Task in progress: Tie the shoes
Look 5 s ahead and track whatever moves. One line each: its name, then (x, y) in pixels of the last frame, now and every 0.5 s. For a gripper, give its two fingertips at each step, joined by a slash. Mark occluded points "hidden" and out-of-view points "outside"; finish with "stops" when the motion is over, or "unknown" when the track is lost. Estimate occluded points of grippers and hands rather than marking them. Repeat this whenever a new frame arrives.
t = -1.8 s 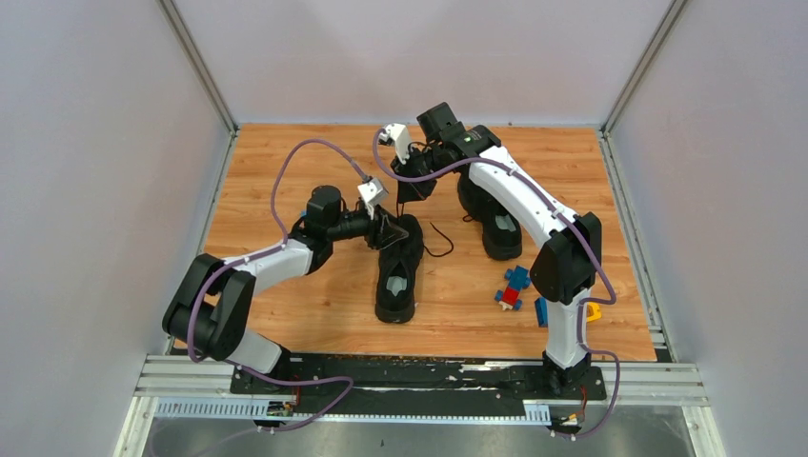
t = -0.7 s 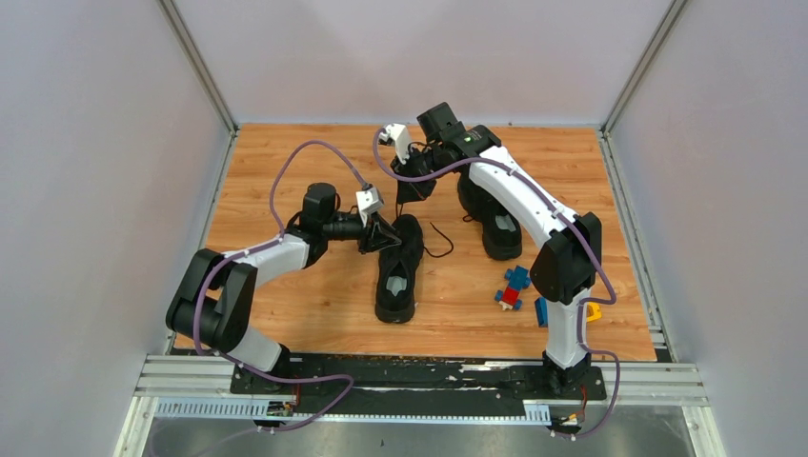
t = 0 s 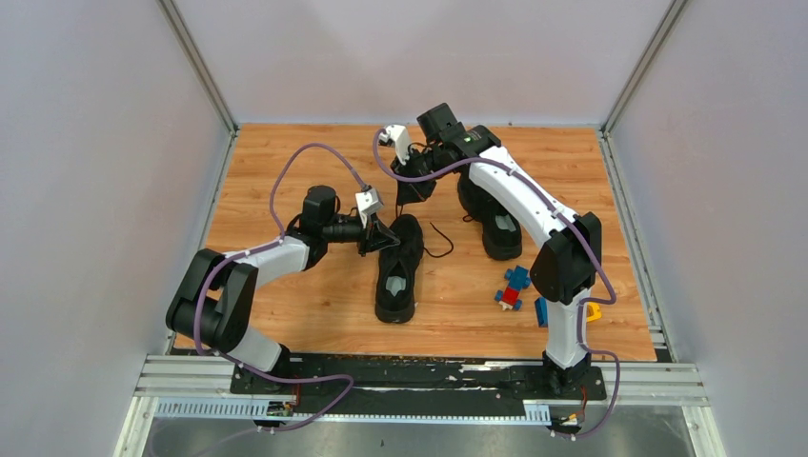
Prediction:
black shoelace: (424, 240) (424, 240) (423, 241) (423, 241) (423, 241) (422, 238) (409, 225) (399, 219) (396, 225) (398, 237) (402, 251)
robot's right gripper: (400, 202)/(400, 202) (426, 199)/(430, 195) (431, 237)/(436, 230) (434, 230)/(439, 223) (431, 222)/(434, 218) (432, 216)/(432, 216) (408, 151)/(409, 150) (396, 171)/(396, 171) (391, 192)/(391, 191) (400, 234)/(400, 233) (410, 281)/(410, 281)

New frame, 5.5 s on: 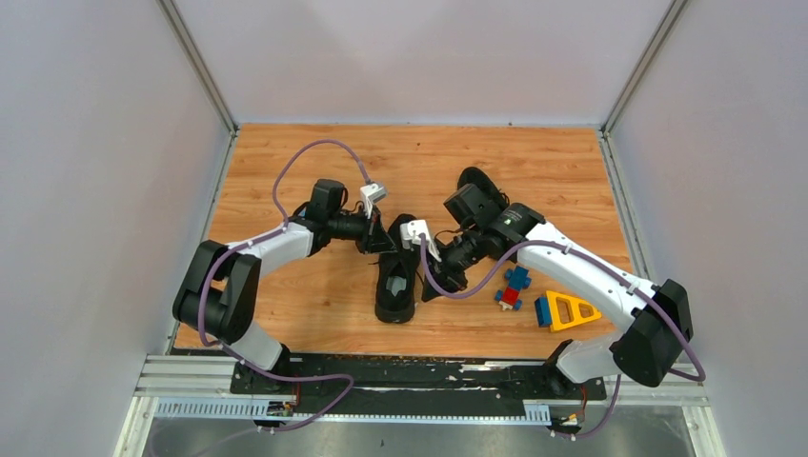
robot's right gripper: (422, 300)/(422, 299) (440, 319)/(439, 316) (452, 255)/(453, 245) (418, 254)/(421, 247) (411, 255)/(413, 248) (407, 253)/(408, 249) (406, 250)/(406, 248) (410, 251)/(411, 247) (410, 252)/(410, 251) (407, 250)/(408, 249) (401, 262)/(402, 262)

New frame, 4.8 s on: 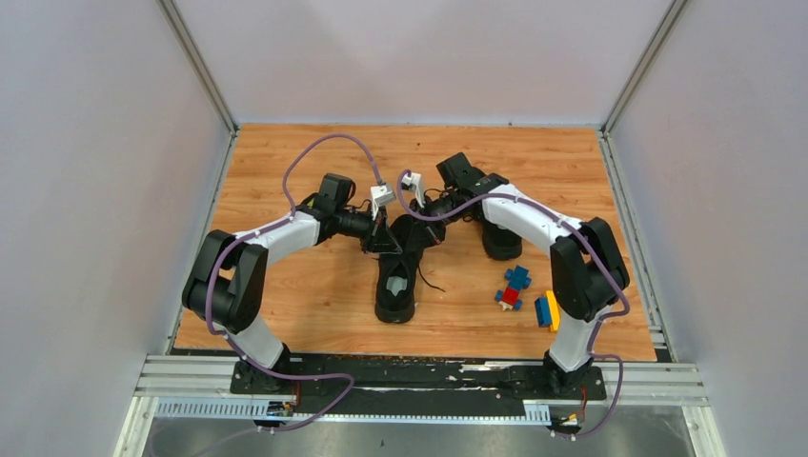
robot's left gripper: (403, 251)/(403, 251) (403, 251)/(403, 251) (404, 250)/(404, 250) (403, 251)/(403, 251) (402, 251)/(402, 251) (405, 248)/(405, 248) (403, 252)/(403, 252) (401, 251)/(401, 251) (390, 237)/(393, 248) (395, 230)/(396, 242) (405, 239)/(405, 247)
robot's right gripper: (406, 251)/(406, 251) (399, 281)/(399, 281) (416, 281)/(417, 280) (425, 253)/(427, 247) (409, 247)/(410, 242) (404, 248)/(405, 244) (400, 246)/(400, 245) stops

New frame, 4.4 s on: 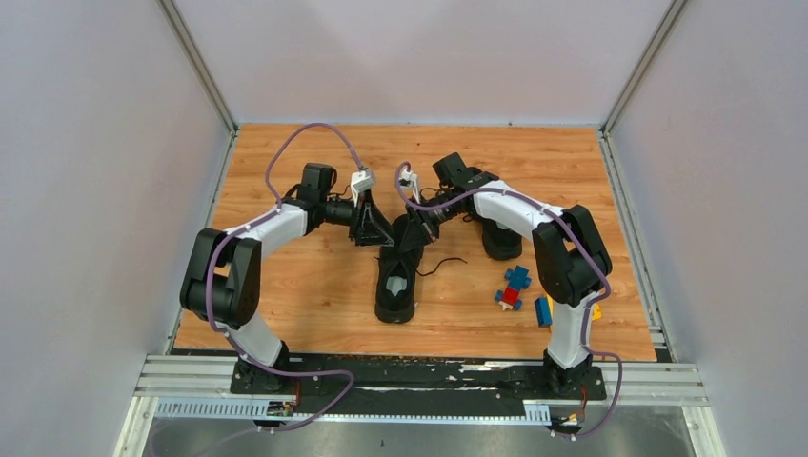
robot's left gripper: (394, 231)/(395, 243) (405, 239)/(405, 247) (404, 242)/(403, 251) stops
robot's right gripper: (400, 251)/(400, 251) (399, 250)/(400, 249) (400, 250)/(400, 249) (400, 251)/(400, 250) (400, 251)/(400, 250) (400, 244)/(401, 241) (410, 232)/(411, 228) (421, 244)/(424, 240) (420, 235)/(422, 231) (419, 229)/(422, 225) (410, 238)/(412, 235)

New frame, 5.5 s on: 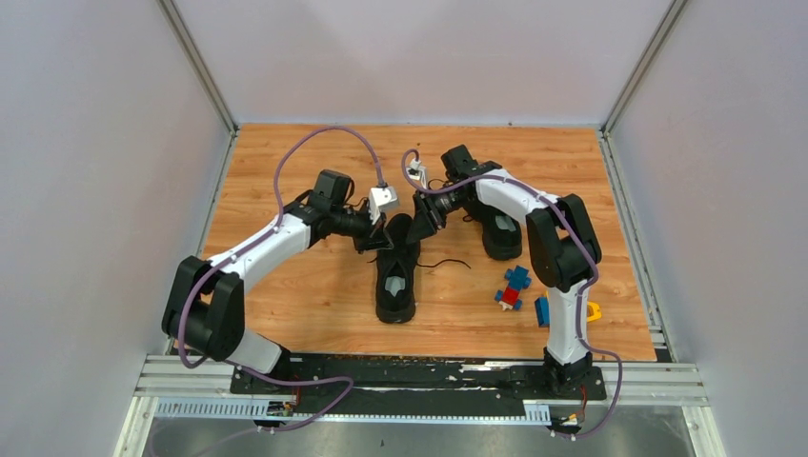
robot's right gripper: (407, 241)/(409, 238) (409, 243)/(411, 239) (412, 244)/(413, 244) (403, 226)/(402, 225) (421, 216)/(422, 213) (433, 235)/(437, 234) (413, 232)/(417, 230) (403, 232)/(407, 231) (404, 232)/(408, 230) (402, 241)/(404, 238) (400, 245)/(402, 243)

